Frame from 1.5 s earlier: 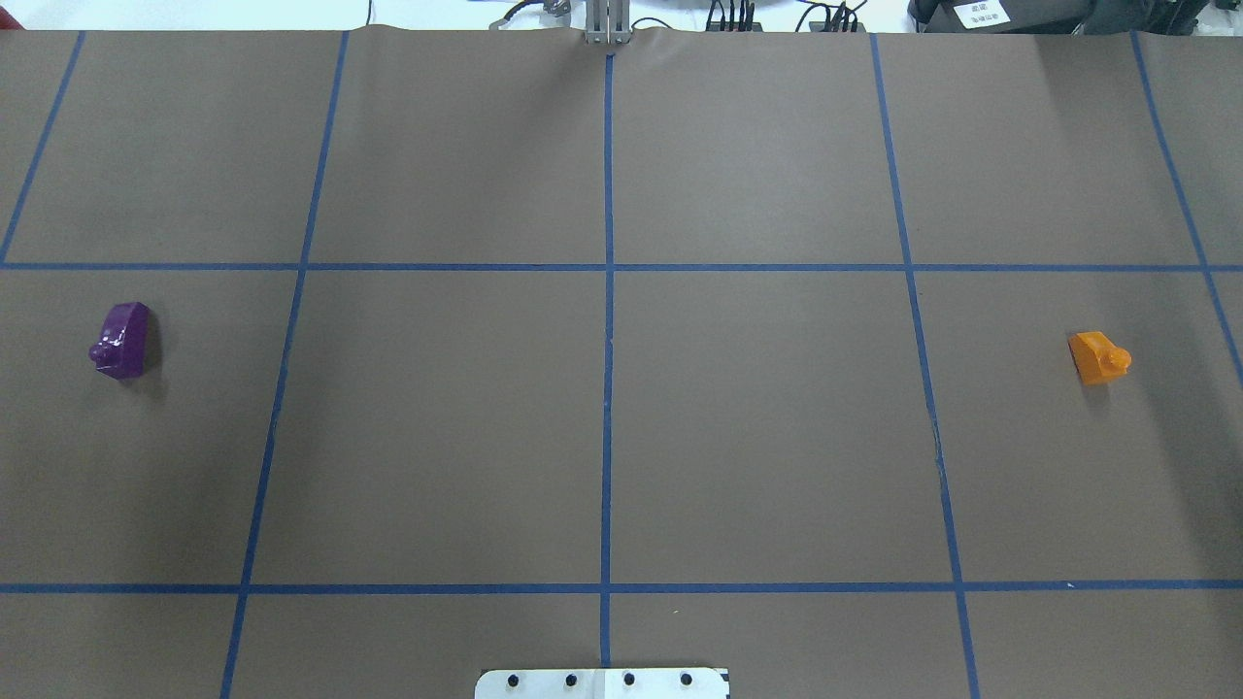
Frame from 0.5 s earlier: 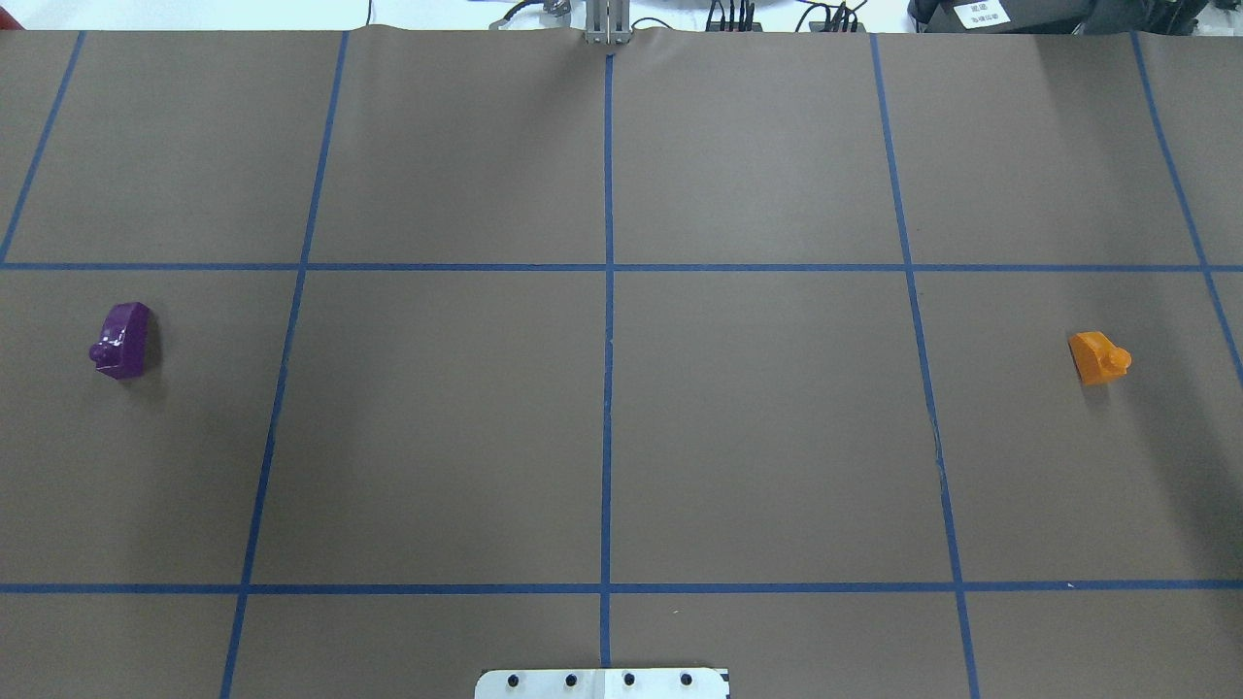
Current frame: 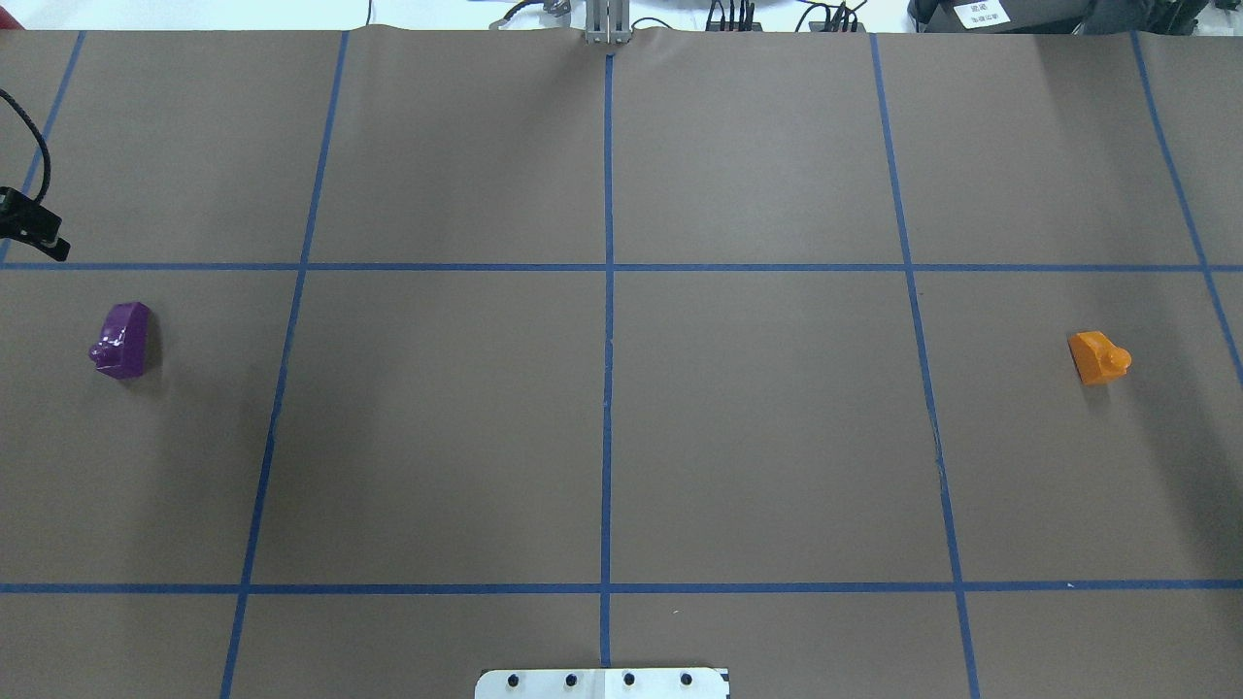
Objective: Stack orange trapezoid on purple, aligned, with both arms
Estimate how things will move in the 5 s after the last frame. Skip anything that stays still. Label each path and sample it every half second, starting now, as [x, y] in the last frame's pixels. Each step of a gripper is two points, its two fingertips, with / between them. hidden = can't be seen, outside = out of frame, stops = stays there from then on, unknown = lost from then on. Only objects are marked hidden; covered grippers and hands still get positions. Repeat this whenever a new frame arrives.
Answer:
purple trapezoid block: [122, 340] [123, 341] [124, 341] [125, 336] [152, 313] [215, 273] [348, 216] [493, 228] [565, 264] [587, 282] [609, 301]
robot's left gripper: outside/[65, 255] [49, 319]/[124, 314] [85, 347]/[156, 343] [104, 356]/[143, 353] [137, 335]/[164, 335] [202, 290]/[227, 295] [332, 230]/[357, 241] [482, 235]/[504, 249] [547, 272]/[567, 287] [577, 299]/[597, 314] [589, 307]/[609, 323]

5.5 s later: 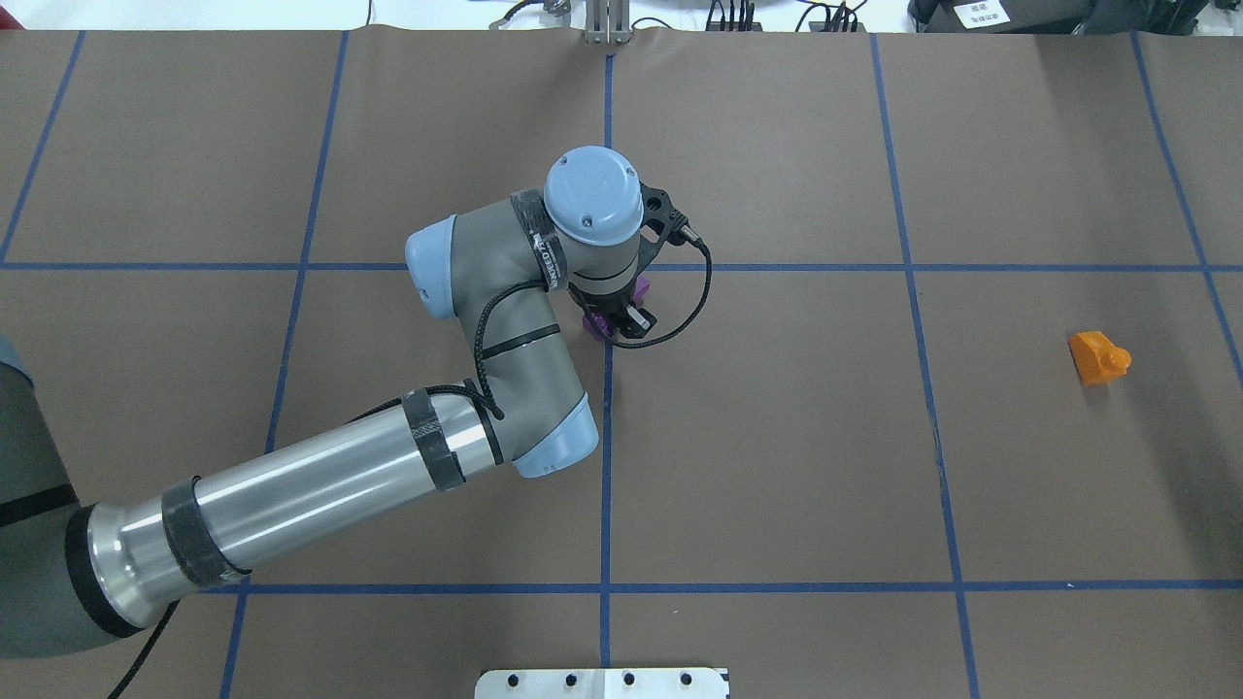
robot's left gripper: [596, 308]/[615, 325] [586, 294]/[625, 328] [592, 265]/[648, 304] [558, 207]/[627, 233] [491, 164]/[568, 187] [472, 163]/[549, 186] stops
robot's right gripper: outside outside outside outside [1174, 311]/outside [1109, 353]/[1179, 352] [1073, 357]/[1140, 354] [1060, 360]/[1125, 357] [1068, 366]/[1116, 363] [1077, 369]/[1112, 368] [1077, 367]/[1101, 366]

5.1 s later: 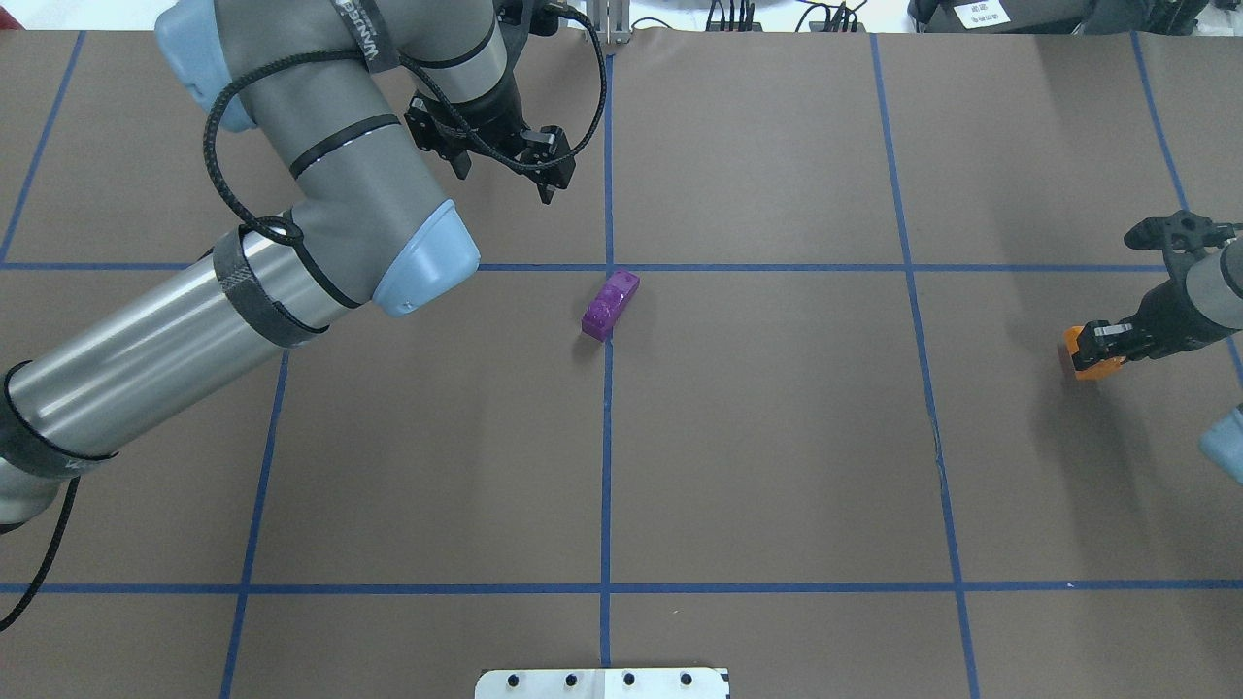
orange trapezoid block: [1091, 351] [1001, 250] [794, 225] [619, 241] [593, 268] [587, 282] [591, 288] [595, 295] stops
robot's left gripper: [470, 172]/[546, 195] [415, 155]/[490, 181] [209, 122]/[277, 156] [24, 114]/[87, 154] [1, 126]/[63, 166] stops
robot's right gripper: [1074, 362]/[1098, 361] [979, 259]/[1006, 261] [769, 229]/[797, 236] [609, 243]/[635, 256] [576, 269]/[597, 286] [576, 285]/[595, 302] [578, 291]/[597, 307] [585, 295]/[604, 312] [588, 302]/[607, 318] stops

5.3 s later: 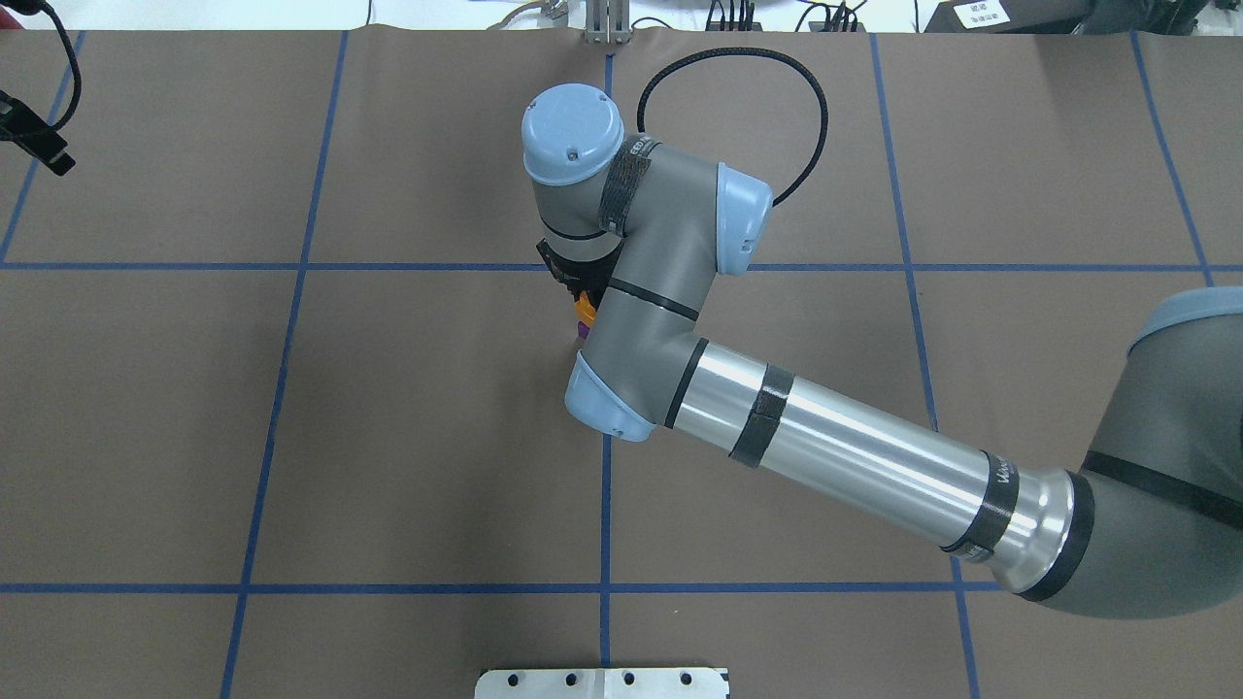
robot's left gripper: [2, 128]/[65, 168] [2, 128]/[65, 168] [3, 128]/[65, 167] [3, 128]/[66, 168] [3, 127]/[65, 167] outside/[52, 167] outside outside outside outside outside
robot's right gripper: [586, 306]/[605, 321] [583, 305]/[602, 321] [586, 310]/[606, 326] [585, 309]/[610, 329] [562, 281]/[616, 325] [573, 239]/[642, 280] [759, 189]/[846, 207] [1033, 172]/[1120, 166] [1234, 210]/outside outside outside

